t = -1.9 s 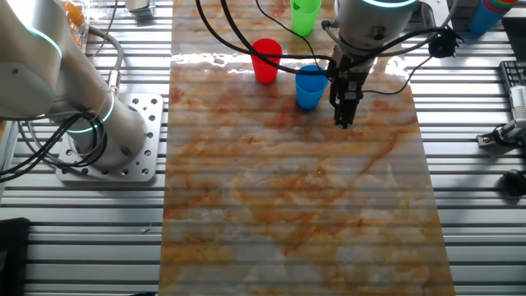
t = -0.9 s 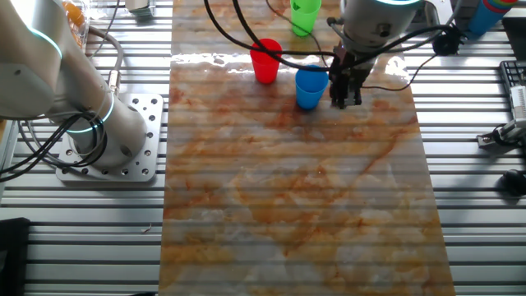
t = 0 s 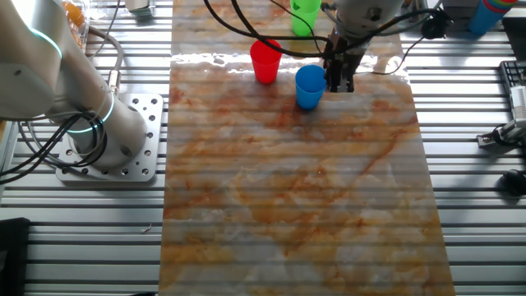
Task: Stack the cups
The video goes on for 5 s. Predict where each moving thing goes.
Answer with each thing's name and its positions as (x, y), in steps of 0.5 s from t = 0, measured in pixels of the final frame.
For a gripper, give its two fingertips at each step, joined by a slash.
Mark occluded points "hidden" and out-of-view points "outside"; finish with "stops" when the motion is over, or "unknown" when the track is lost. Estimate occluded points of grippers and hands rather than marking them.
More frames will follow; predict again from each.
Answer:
blue plastic cup: (311, 86) (311, 86) (311, 86) (311, 86) (311, 86) (311, 86) (311, 83) (316, 75) (326, 40) (331, 20) (330, 21)
gripper: (329, 90)/(329, 90) (330, 86)/(330, 86) (327, 86)/(328, 86) (322, 82)/(323, 89) (316, 85)/(317, 92) (317, 88)/(318, 95) (317, 91)/(317, 94) (322, 80)/(322, 80) (334, 42)/(334, 42) (339, 24)/(339, 24) (338, 24)/(338, 24)

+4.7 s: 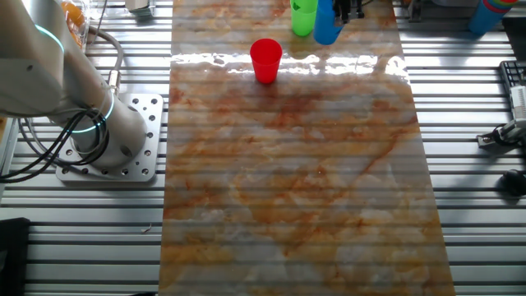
blue plastic cup: (330, 21) (330, 21) (330, 21) (320, 10) (306, 1) (303, 0) (303, 0) (304, 0) (304, 0) (305, 0) (310, 6)
gripper: (337, 24)/(337, 24) (338, 24)/(338, 24) (337, 24)/(337, 25) (332, 10)/(332, 10) outside outside outside outside outside outside outside

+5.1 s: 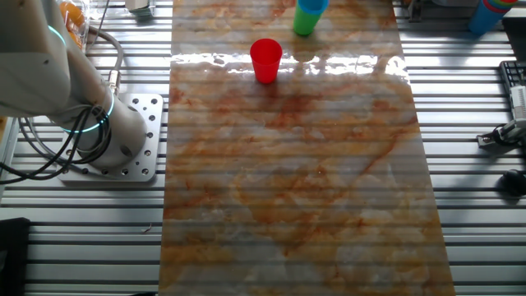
red plastic cup: (265, 60) (265, 60) (265, 60) (265, 60) (265, 60) (265, 60) (265, 60) (266, 60) (266, 60) (268, 56) (276, 38)
gripper: outside outside/(316, 2) (299, 7)/(305, 20) (286, 23)/(296, 35) (279, 32)/(291, 41) (276, 42)/(291, 50) (275, 47)/(289, 54) (270, 51)/(284, 58) (275, 56)/(289, 63) (281, 58)/(284, 59) (291, 37)/(292, 37)

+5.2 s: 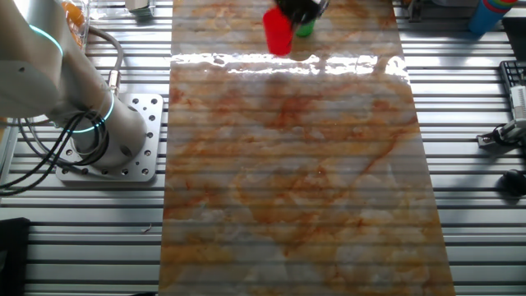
red plastic cup: (279, 30) (295, 4) (301, 0) (304, 0) (306, 0) (308, 0) (309, 0) (309, 0) (309, 0) (307, 4) (306, 7)
gripper: (298, 20)/(299, 20) outside outside outside outside outside outside outside outside outside outside

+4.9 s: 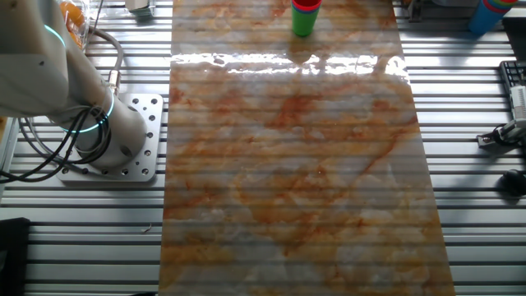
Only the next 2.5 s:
gripper: outside outside (335, 26)/(335, 26) (334, 68)/(334, 68) (330, 77)/(330, 77) (326, 78)/(326, 78)

